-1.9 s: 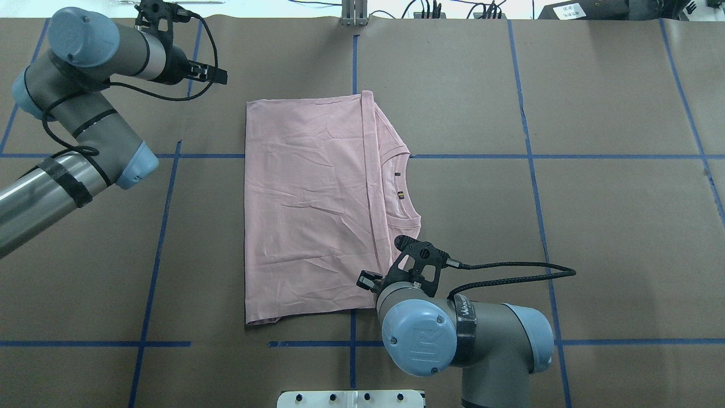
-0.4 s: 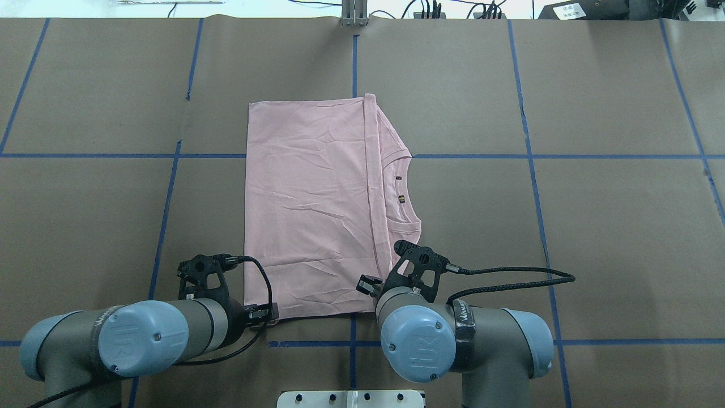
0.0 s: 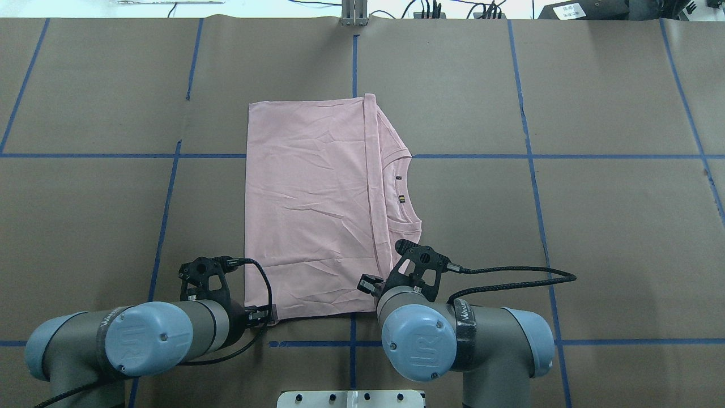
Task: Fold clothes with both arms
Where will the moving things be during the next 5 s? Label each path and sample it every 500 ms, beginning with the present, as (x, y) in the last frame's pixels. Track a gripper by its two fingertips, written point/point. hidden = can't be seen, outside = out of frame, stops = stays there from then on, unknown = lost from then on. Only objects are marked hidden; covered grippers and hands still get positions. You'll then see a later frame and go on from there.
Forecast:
pink t-shirt: (324, 207) (324, 207) (324, 207) (324, 208) (326, 210) (338, 244) (345, 255) (345, 245) (345, 236) stops
robot's left gripper: (241, 317)/(270, 311) (243, 317)/(269, 313) (252, 317)/(267, 314) (258, 316)/(263, 315) (263, 315)/(263, 315) (259, 329)/(260, 329) (261, 328)/(262, 328) (261, 259)/(262, 259) (265, 207)/(266, 207) (242, 136)/(260, 138) (214, 100)/(256, 108)
robot's right gripper: (387, 285)/(389, 285) (388, 284)/(390, 285) (388, 284)/(390, 285) (389, 285)/(391, 285) (390, 284)/(392, 285) (404, 295)/(406, 296) (424, 310)/(426, 311) (410, 263)/(412, 264) (407, 216)/(409, 217) (381, 145)/(401, 149) (385, 105)/(425, 110)

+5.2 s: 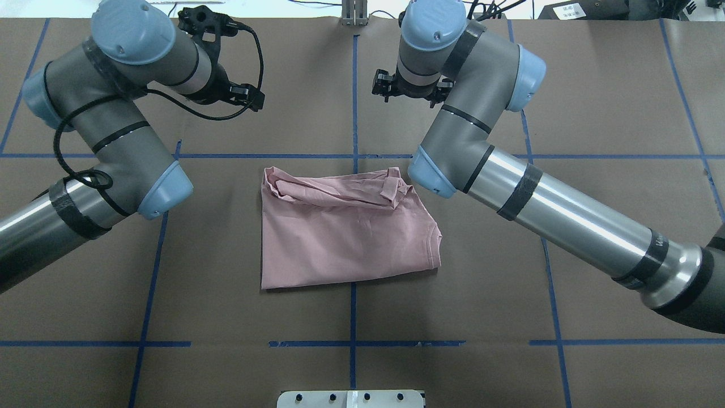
robot's left gripper: (213, 99)/(255, 107) (149, 78)/(191, 95) outside/(12, 57) outside outside outside outside outside outside stops
robot's right gripper: (390, 99)/(431, 104) (480, 84)/(525, 80) (656, 92)/(700, 79) outside outside outside outside stops

